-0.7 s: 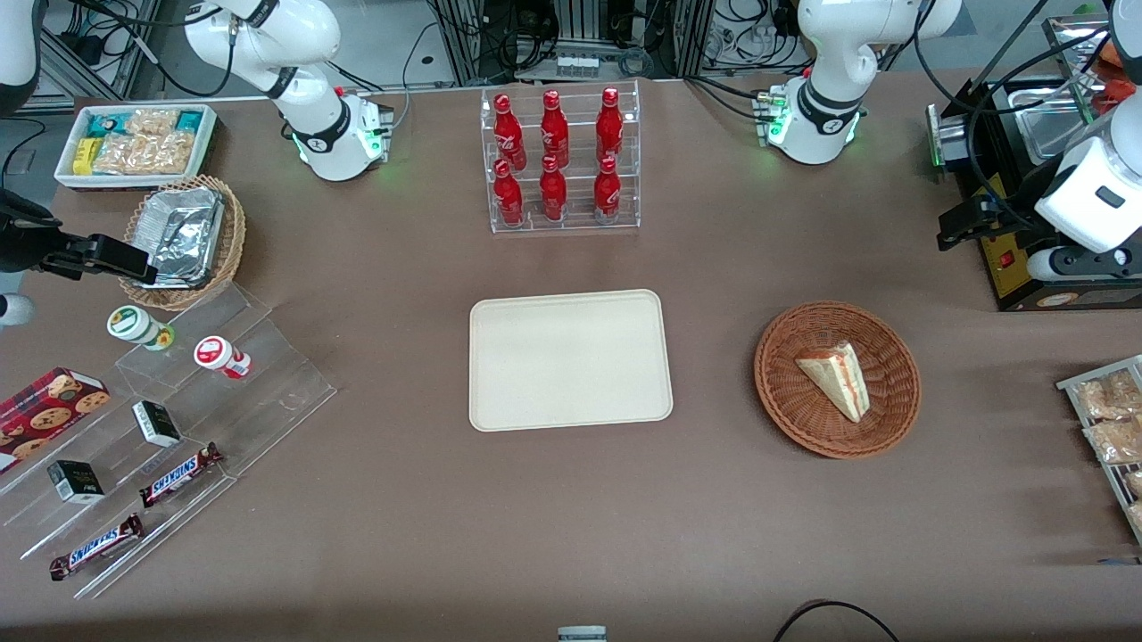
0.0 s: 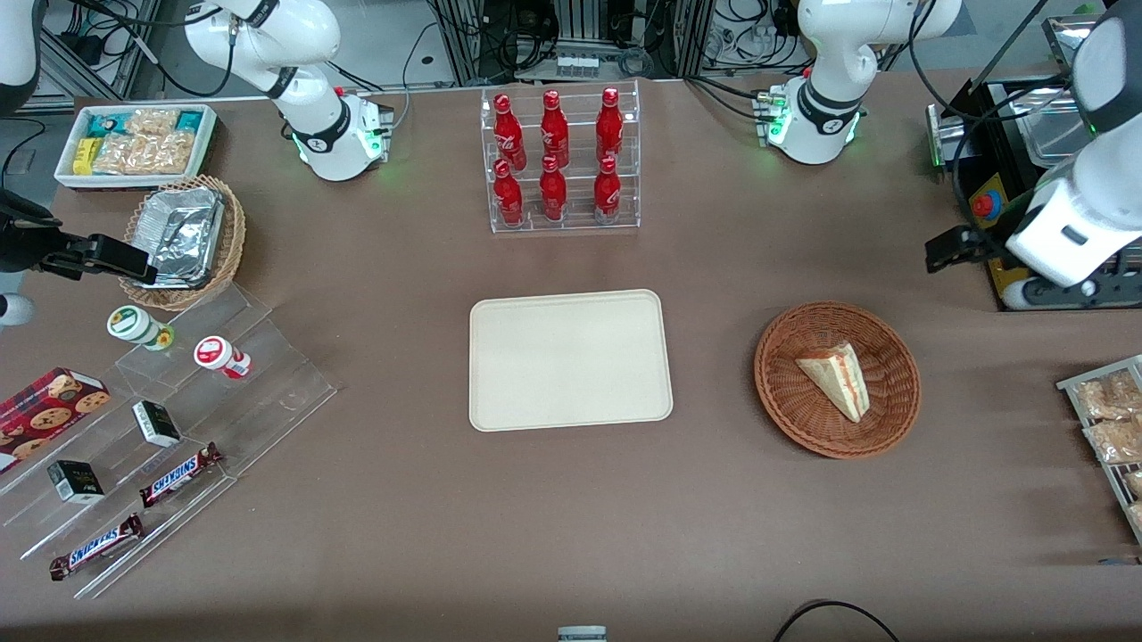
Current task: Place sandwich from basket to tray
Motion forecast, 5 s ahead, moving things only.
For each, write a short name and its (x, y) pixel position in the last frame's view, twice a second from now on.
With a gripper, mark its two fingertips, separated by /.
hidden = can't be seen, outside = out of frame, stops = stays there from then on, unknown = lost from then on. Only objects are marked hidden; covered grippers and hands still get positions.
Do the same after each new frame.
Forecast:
triangular sandwich: (839, 378) (839, 378) (839, 378) (839, 378) (839, 378) (839, 378) (839, 378) (778, 380) (707, 383) (655, 379) (606, 373)
gripper: (932, 266)/(1001, 263) (876, 308)/(935, 307) (850, 336)/(903, 329) (825, 362)/(867, 339) (825, 372)/(863, 346) (821, 378)/(857, 351) (827, 372)/(843, 360) (806, 358)/(814, 355) (704, 357)/(712, 355) (624, 351)/(632, 350) (580, 350)/(588, 349)

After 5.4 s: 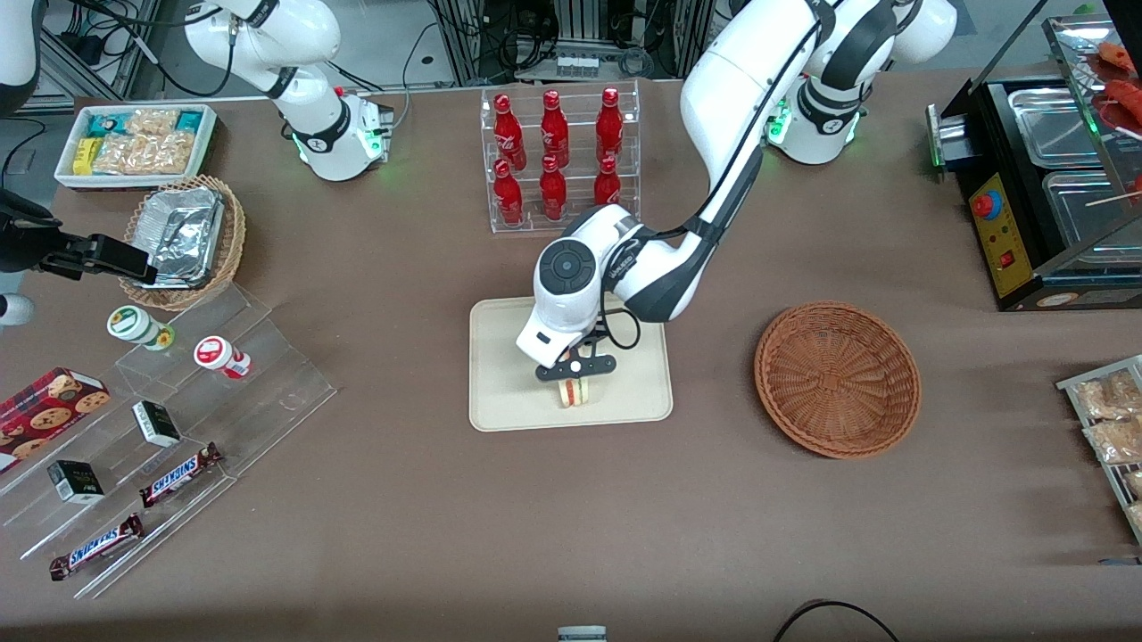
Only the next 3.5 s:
gripper: (566, 350)/(573, 349) (559, 344)/(567, 342) (531, 350)/(573, 342) (554, 350)/(609, 338) (655, 363)/(713, 358) (747, 339)/(808, 338) (846, 301)/(910, 301) (906, 244)/(974, 246)

